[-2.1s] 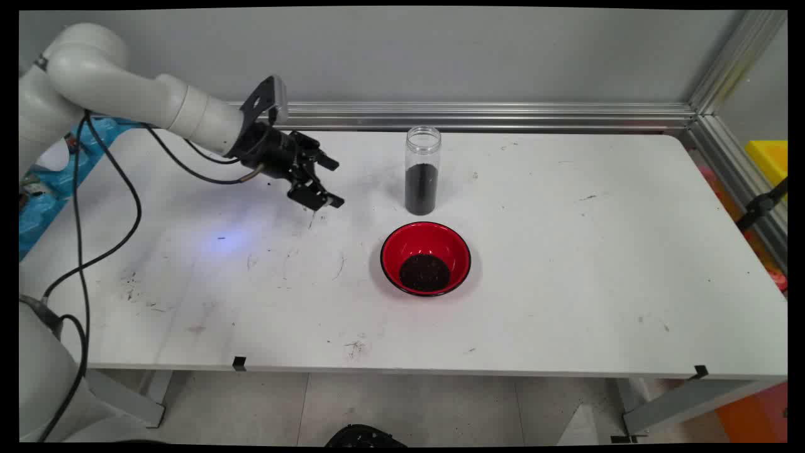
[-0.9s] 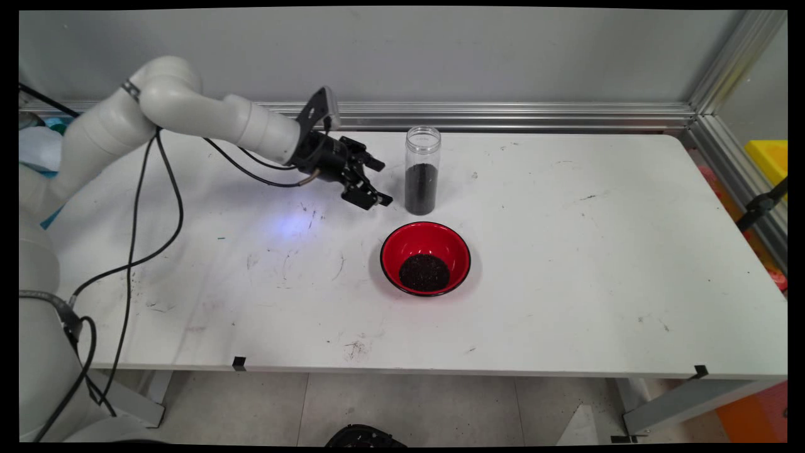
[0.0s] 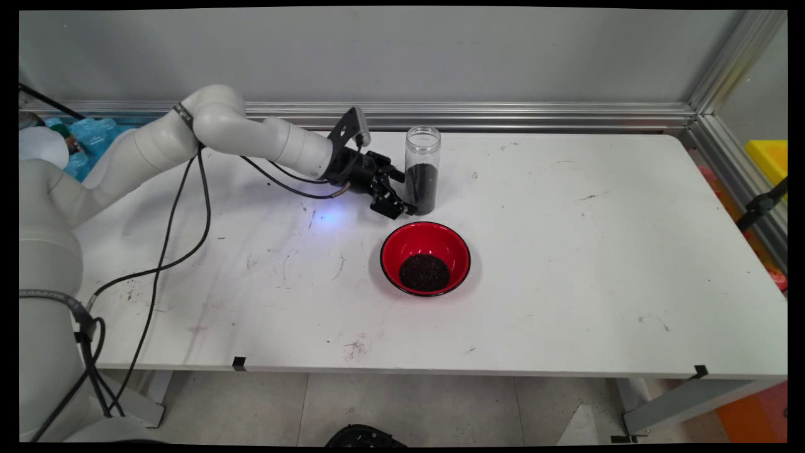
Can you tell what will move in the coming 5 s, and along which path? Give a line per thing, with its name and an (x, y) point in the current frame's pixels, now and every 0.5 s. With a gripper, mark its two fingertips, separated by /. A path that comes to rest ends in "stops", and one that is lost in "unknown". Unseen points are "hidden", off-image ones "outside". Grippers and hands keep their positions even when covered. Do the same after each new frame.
clear jar of dark grains: (421, 171) (421, 171) (421, 172) (420, 168) (419, 152) (406, 137) (398, 128) (397, 128) (399, 138) (402, 149) (406, 149)
black two-finger gripper: (415, 210)/(407, 179) (421, 213)/(414, 182) (423, 213)/(417, 183) (421, 209)/(416, 180) (419, 195)/(415, 165) (405, 180)/(402, 145) (394, 167)/(395, 127) (391, 160)/(396, 117) (393, 155)/(403, 119) (398, 150)/(413, 123) (407, 141)/(421, 116)

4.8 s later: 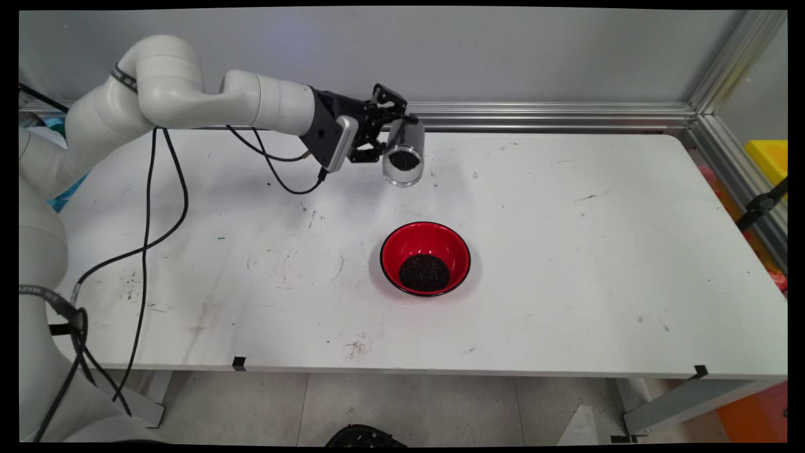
clear jar of dark grains: (404, 151) (410, 146) (414, 146) (419, 147) (421, 150) (424, 157) (429, 165) (434, 171) (438, 172) stops
black two-finger gripper: (402, 146)/(418, 120) (413, 134)/(426, 110) (421, 128)/(432, 105) (428, 123)/(437, 103) (433, 122)/(441, 104) (438, 124)/(446, 109) (444, 127)/(452, 116) (451, 131)/(459, 122) (457, 133)/(465, 125) (463, 135)/(471, 128) (464, 135)/(471, 129)

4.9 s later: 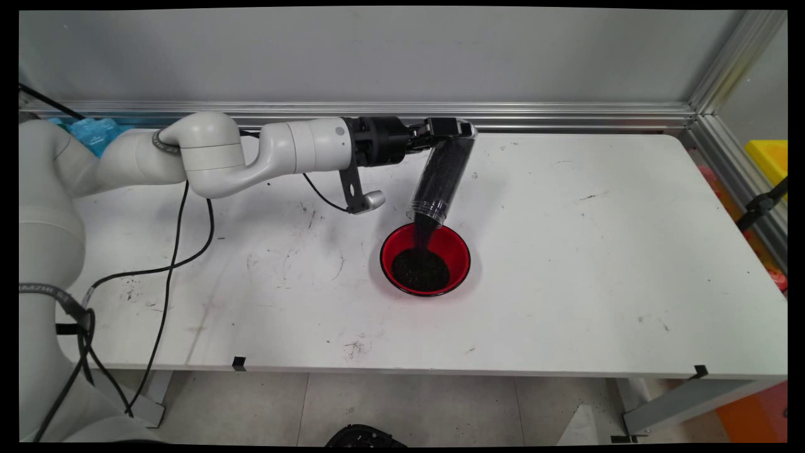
clear jar of dark grains: (443, 174) (443, 174) (440, 175) (437, 171) (426, 161) (405, 151) (385, 139) (367, 125) (364, 121) (375, 126) (387, 137)
black two-finger gripper: (464, 135)/(472, 128) (463, 136)/(470, 130) (458, 142)/(465, 128) (449, 149)/(457, 125) (433, 150)/(444, 120) (407, 151)/(420, 118) (383, 154)/(394, 117) (361, 161)/(364, 118) (364, 164)/(360, 126) (379, 171)/(372, 137) (391, 181)/(385, 150)

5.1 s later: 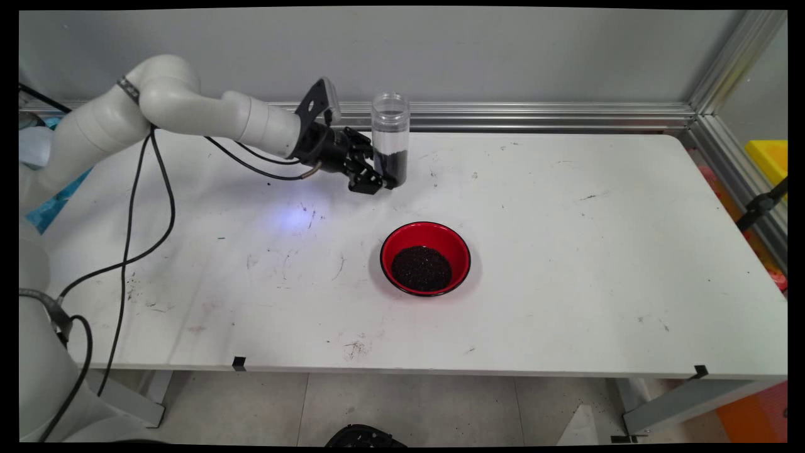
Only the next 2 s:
clear jar of dark grains: (390, 141) (397, 147) (400, 152) (402, 157) (404, 161)
black two-finger gripper: (394, 184)/(387, 154) (402, 188)/(394, 158) (404, 193)/(397, 163) (406, 198)/(399, 168) (407, 203)/(401, 172)

